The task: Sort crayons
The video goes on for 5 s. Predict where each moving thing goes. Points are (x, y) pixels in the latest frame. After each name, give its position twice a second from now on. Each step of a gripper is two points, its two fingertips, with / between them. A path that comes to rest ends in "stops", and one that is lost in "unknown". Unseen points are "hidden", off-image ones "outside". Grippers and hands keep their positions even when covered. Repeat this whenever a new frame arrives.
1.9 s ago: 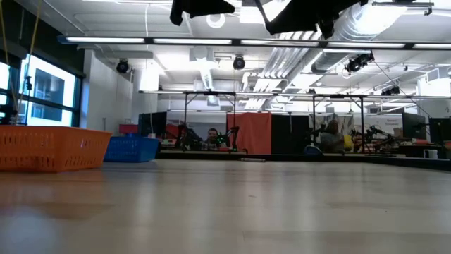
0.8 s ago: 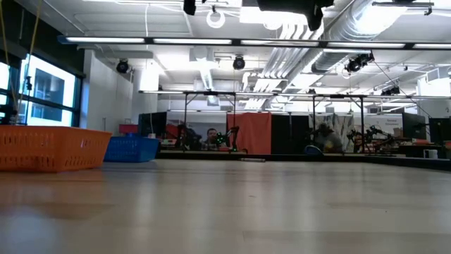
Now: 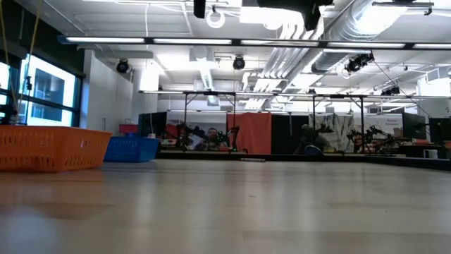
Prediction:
blue crayon: hidden hidden hidden hidden (137, 116) (118, 119) hidden hidden hidden hidden hidden
robot's left gripper: outside outside outside (191, 70)/(191, 70) (148, 108)/(148, 108) (128, 115)/(128, 115) (126, 114)/(131, 116) (209, 74)/(211, 70) (230, 44)/(231, 37) (242, 8)/outside outside
robot's right gripper: (258, 0)/(258, 0) (258, 0)/(258, 1) outside/(260, 11) (286, 45)/(289, 53) (299, 67)/(302, 71) (298, 67)/(301, 71) (298, 67)/(301, 71) (328, 90)/(329, 94) (423, 93)/(417, 104) outside outside

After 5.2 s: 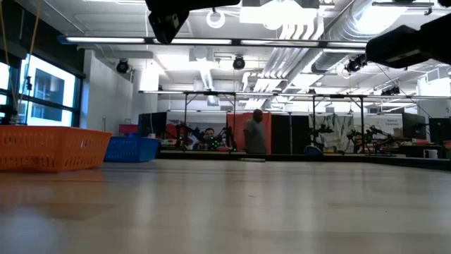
orange crayon: hidden hidden hidden hidden hidden hidden (419, 88) hidden (315, 3) hidden (207, 160)
robot's right gripper: outside outside outside outside outside outside (420, 76)/(420, 76) outside outside outside outside

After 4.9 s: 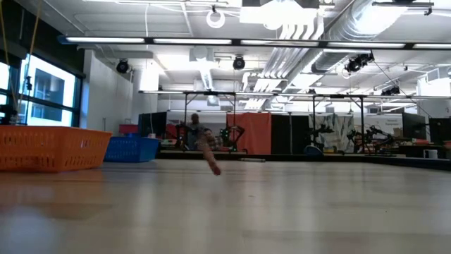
orange crayon: (209, 156) (198, 176) (199, 176) (200, 176) (200, 176) (204, 174) (203, 148) (135, 100) (65, 87) hidden hidden
robot's left gripper: outside (234, 27)/(241, 21) (155, 117)/(136, 112) (176, 151)/(157, 156) (200, 167)/(178, 175) (176, 187)/(172, 188) (201, 145)/(201, 145) (120, 77)/(120, 77) (43, 75)/(43, 75) (35, 109)/(34, 109) (38, 108)/(34, 110)
robot's right gripper: outside (299, 55)/(299, 55) (308, 74)/(308, 74) (393, 97)/(382, 105) (415, 97)/(399, 106) (416, 98)/(399, 106) (408, 98)/(393, 106) (412, 98)/(396, 105) (399, 98)/(383, 104) (390, 91)/(375, 99) (389, 90)/(375, 98)

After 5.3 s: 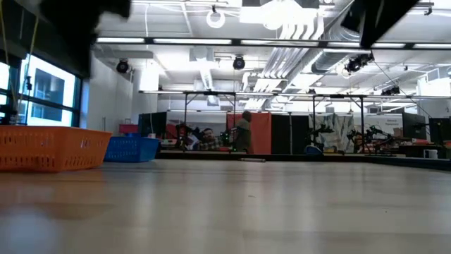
dark crayon: hidden hidden hidden hidden hidden hidden hidden hidden (368, 68) (371, 46) (363, 49)
robot's left gripper: (92, 77)/(92, 75) outside (233, 1)/outside outside outside outside (215, 52)/(218, 50) (156, 121)/(160, 122) (132, 130)/(135, 132) (202, 96)/(204, 97) (190, 93)/(192, 96)
robot's right gripper: (381, 41)/(367, 55) (387, 23)/(379, 36) outside outside outside outside outside outside (388, 104)/(388, 104) (377, 61)/(377, 61) (371, 61)/(371, 61)

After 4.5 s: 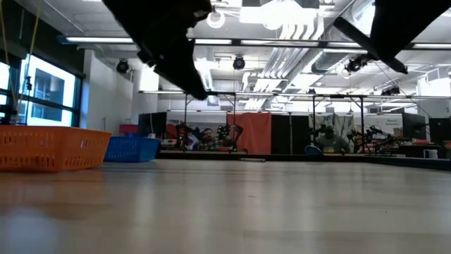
dark crayon: (371, 46) (363, 49) (341, 49) (292, 30) hidden hidden hidden hidden hidden hidden hidden
robot's left gripper: (202, 96)/(204, 97) (190, 93)/(192, 96) (189, 93)/(191, 97) (208, 69)/(211, 71) outside outside outside outside outside outside outside
robot's right gripper: (377, 61)/(377, 61) (371, 61)/(371, 61) (348, 61)/(348, 61) (297, 45)/(297, 45) outside outside outside outside outside outside outside

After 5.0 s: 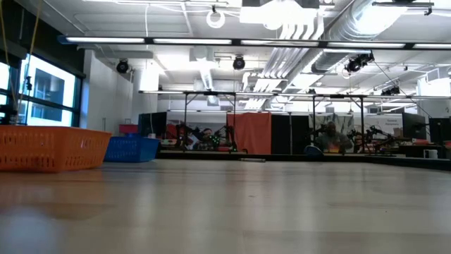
dark crayon: hidden hidden hidden hidden hidden (143, 130) (140, 134) (133, 128) (127, 123) (120, 128) hidden
robot's left gripper: outside outside outside outside (195, 55)/(195, 55) (147, 123)/(148, 123) (149, 125)/(149, 125) (156, 108)/(156, 109) (137, 117)/(137, 117) (132, 125)/(132, 125) (127, 134)/(128, 135)

